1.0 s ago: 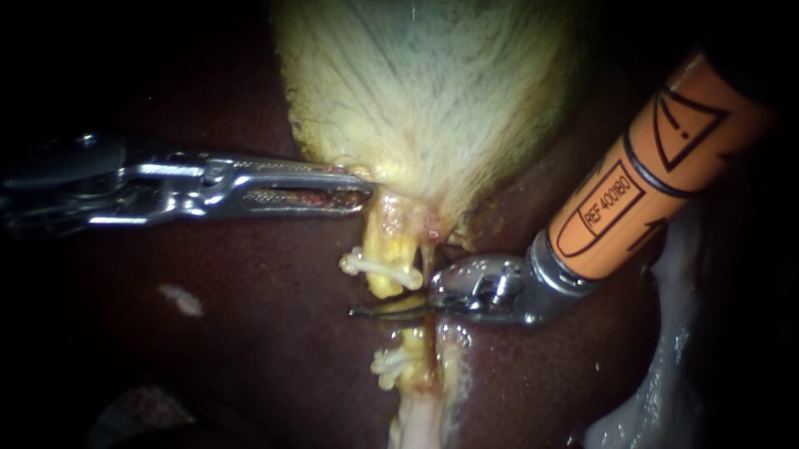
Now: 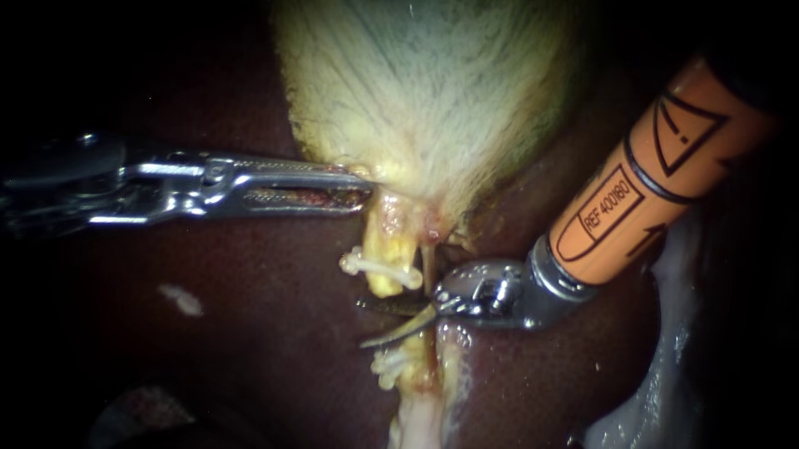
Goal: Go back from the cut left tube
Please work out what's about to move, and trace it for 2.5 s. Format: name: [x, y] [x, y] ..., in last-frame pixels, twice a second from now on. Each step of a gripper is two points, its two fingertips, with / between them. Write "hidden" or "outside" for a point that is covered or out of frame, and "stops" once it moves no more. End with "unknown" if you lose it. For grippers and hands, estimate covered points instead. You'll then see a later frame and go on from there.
left forceps gripper: [378, 186]/[368, 206] [377, 185]/[367, 205] [376, 185]/[366, 205] [379, 187]/[369, 207] [397, 206]/[388, 226] [417, 231]/[409, 251]
right scissors gripper: [357, 302]/[360, 345] [392, 359]/[401, 413] [473, 298]/[489, 363] [500, 256]/[513, 326] [505, 250]/[518, 319] [507, 251]/[519, 319]

